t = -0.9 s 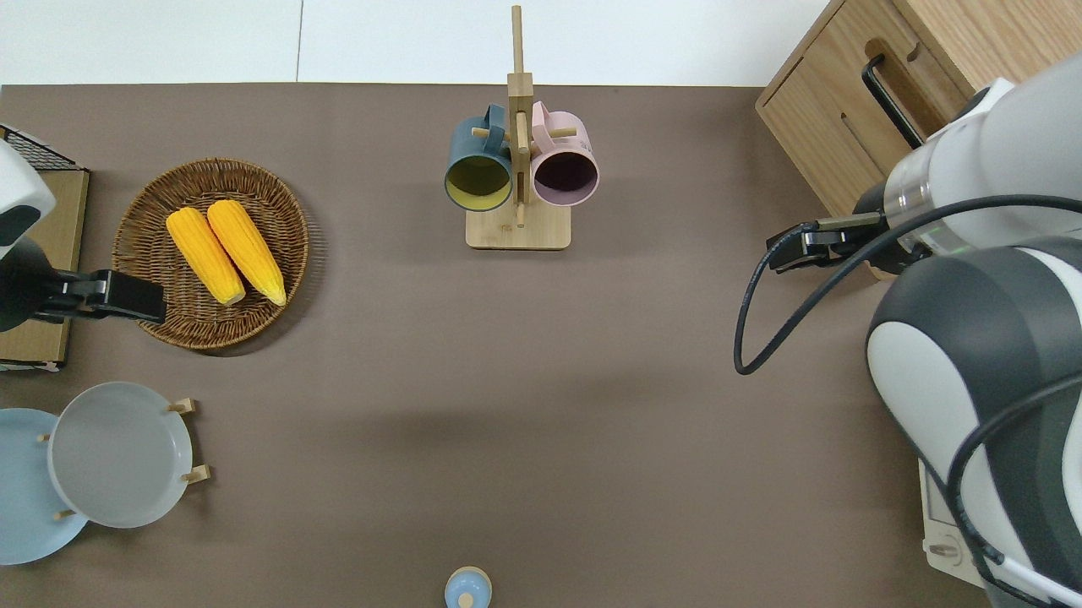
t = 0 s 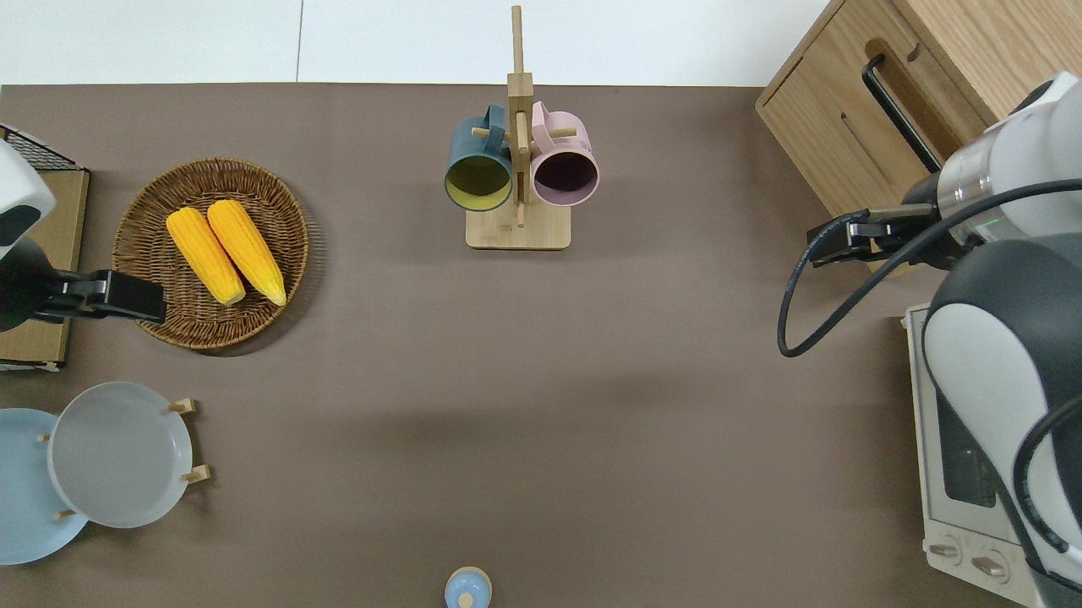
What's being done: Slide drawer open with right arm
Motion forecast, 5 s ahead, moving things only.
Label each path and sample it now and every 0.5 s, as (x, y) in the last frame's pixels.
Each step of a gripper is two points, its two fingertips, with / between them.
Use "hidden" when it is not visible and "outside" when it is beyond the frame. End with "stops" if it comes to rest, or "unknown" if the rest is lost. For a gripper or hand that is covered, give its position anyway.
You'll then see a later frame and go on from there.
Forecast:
right gripper: (810, 233)/(813, 255) (820, 231)/(823, 253) (820, 231)/(823, 253) (814, 235)/(817, 255) (859, 210)/(866, 230) (851, 185)/(860, 205) (862, 137)/(871, 151) (889, 117)/(896, 128) (914, 103)/(921, 113) (922, 107)/(929, 117) (903, 121)/(910, 131)

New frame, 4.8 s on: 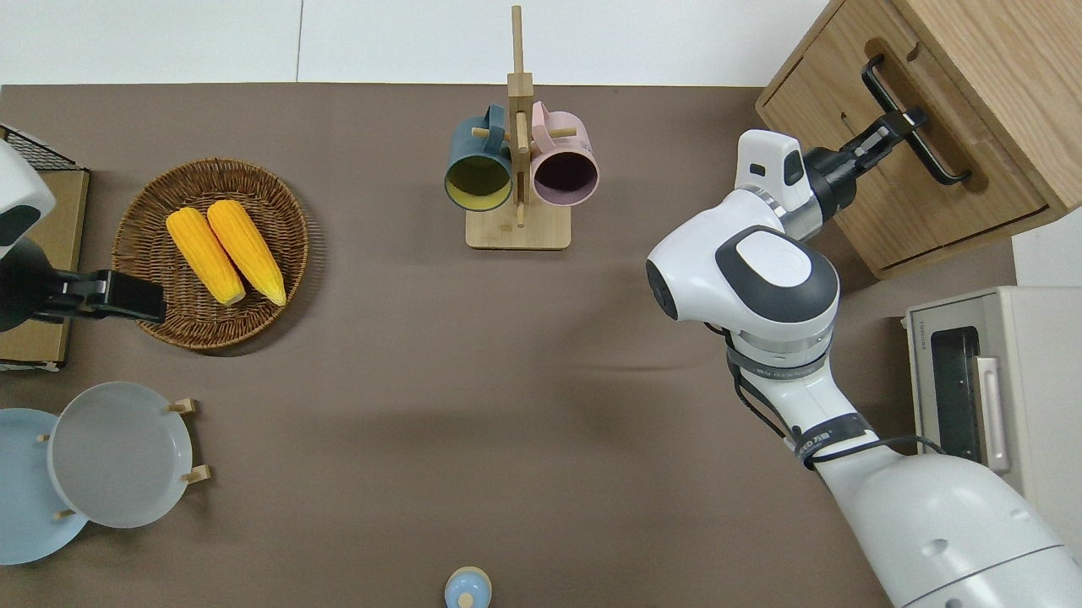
wooden drawer with black handle: (1019, 64) (987, 81) (951, 100) (899, 131) (851, 160) (847, 165) stops
small green packet: hidden hidden (907, 166) (857, 197) (807, 228) (803, 233) stops
right gripper: (916, 113)/(923, 123) (883, 132)/(890, 142) (845, 153)/(852, 164) (788, 188)/(795, 198) (735, 218)/(742, 228) (726, 219)/(733, 230) (718, 219)/(725, 231) (718, 260)/(724, 275) (738, 282)/(742, 302) (771, 262)/(774, 282) (805, 235)/(809, 255)

